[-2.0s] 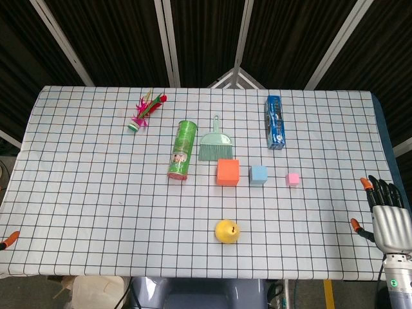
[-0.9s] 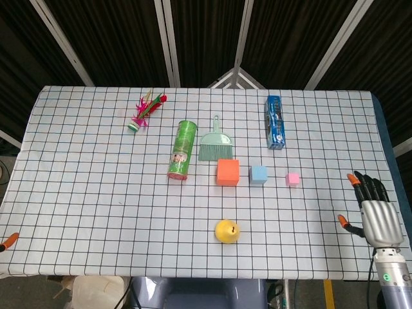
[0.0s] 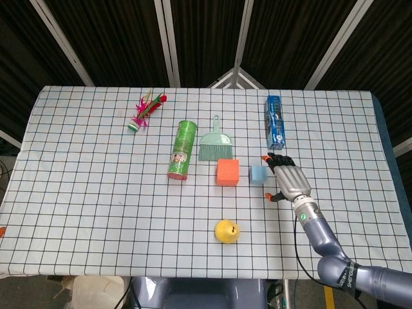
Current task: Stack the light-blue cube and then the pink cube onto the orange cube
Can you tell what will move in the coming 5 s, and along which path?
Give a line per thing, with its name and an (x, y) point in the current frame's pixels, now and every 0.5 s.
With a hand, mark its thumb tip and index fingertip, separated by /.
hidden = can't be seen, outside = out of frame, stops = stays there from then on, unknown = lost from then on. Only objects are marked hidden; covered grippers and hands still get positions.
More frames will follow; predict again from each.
light-blue cube: (258, 175) (258, 175) (258, 175) (258, 175) (258, 175) (258, 175) (258, 175) (259, 176) (258, 175) (259, 169) (250, 165)
right robot hand: (267, 194)/(263, 157) (252, 191)/(248, 158) (258, 187)/(256, 157) (261, 190)/(259, 163) (260, 188)/(259, 162) (260, 186)/(258, 163) (260, 186)/(259, 163) (262, 186)/(260, 165) (261, 183)/(260, 164) (261, 178)/(260, 158) (252, 174)/(251, 154)

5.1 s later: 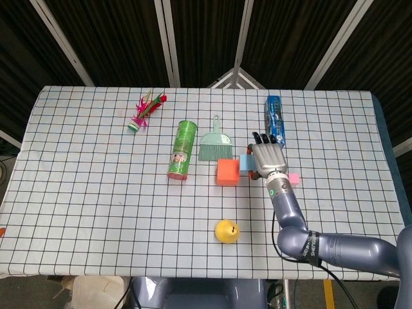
light-blue cube: (247, 164) (238, 165) (231, 166) (225, 167) (224, 167) (225, 167) (226, 166) stops
right robot hand: (250, 173)/(248, 153) (241, 176)/(239, 155) (235, 176)/(231, 155) (229, 176)/(226, 156) (227, 177)/(224, 156) (228, 177)/(225, 156) (230, 176)/(226, 155) (231, 177)/(227, 155) (230, 177)/(226, 156) (230, 176)/(226, 155) (231, 176)/(224, 143)

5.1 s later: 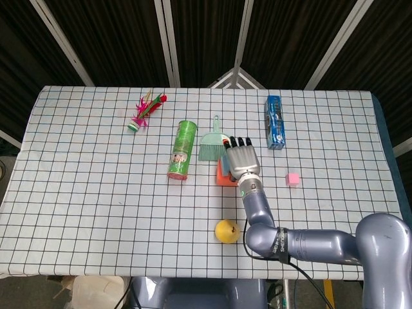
right robot hand: (231, 176)/(224, 140) (233, 181)/(226, 145) (255, 186)/(248, 147) (279, 189)/(275, 150) (292, 190)/(290, 156) (295, 191)/(294, 163) (296, 191)/(295, 166) (296, 189)/(295, 169) (294, 188)/(294, 172) stops

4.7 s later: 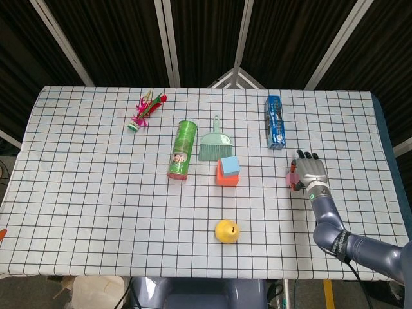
pink cube: (292, 180) (292, 180) (290, 175) (286, 166) (268, 160) (252, 159) (241, 161) (234, 162) stops
right robot hand: (292, 186)/(292, 172) (292, 186)/(293, 173) (290, 182)/(290, 168) (287, 173)/(285, 159) (268, 167)/(266, 152) (252, 166)/(250, 151) (241, 168)/(238, 153) (234, 170)/(231, 154) stops

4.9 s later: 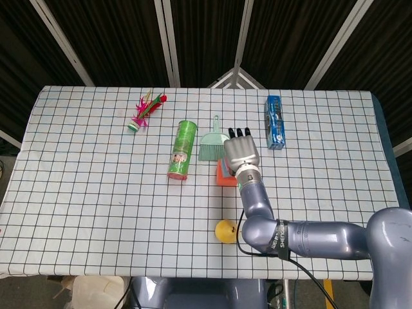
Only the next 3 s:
right robot hand: (232, 170)/(229, 154) (230, 169)/(227, 153) (230, 169)/(227, 153) (238, 173)/(231, 145) (256, 177)/(247, 139) (307, 188)/(305, 147) (336, 204)/(342, 162)

